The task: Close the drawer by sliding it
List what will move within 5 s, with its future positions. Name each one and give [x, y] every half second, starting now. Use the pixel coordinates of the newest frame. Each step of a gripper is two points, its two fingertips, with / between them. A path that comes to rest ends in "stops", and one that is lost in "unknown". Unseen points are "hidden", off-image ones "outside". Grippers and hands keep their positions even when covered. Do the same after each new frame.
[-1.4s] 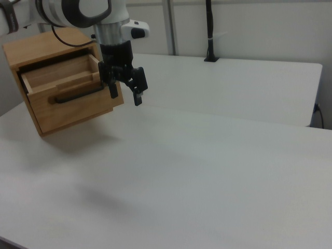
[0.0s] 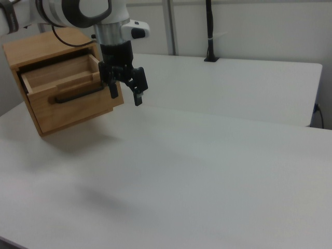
wooden drawer with black handle: [71, 91] [71, 91] [71, 91] [71, 90] [70, 89] [66, 84] [63, 79] [61, 76] [60, 73] stops
gripper: [138, 105]/[117, 98] [139, 105]/[116, 100] [128, 103]/[108, 103] [94, 110]/[93, 110] [85, 105]/[85, 105] [75, 95]/[75, 95] [73, 87]/[72, 87] [73, 87]/[73, 87] [68, 86]/[68, 86] [67, 88]/[67, 88] [68, 89]/[67, 89]

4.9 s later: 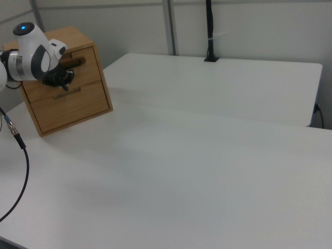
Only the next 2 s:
gripper: [67, 89]/[67, 89] [70, 84]/[70, 84] [88, 91]/[86, 91] [109, 97]/[88, 95] [123, 108]/[101, 105]

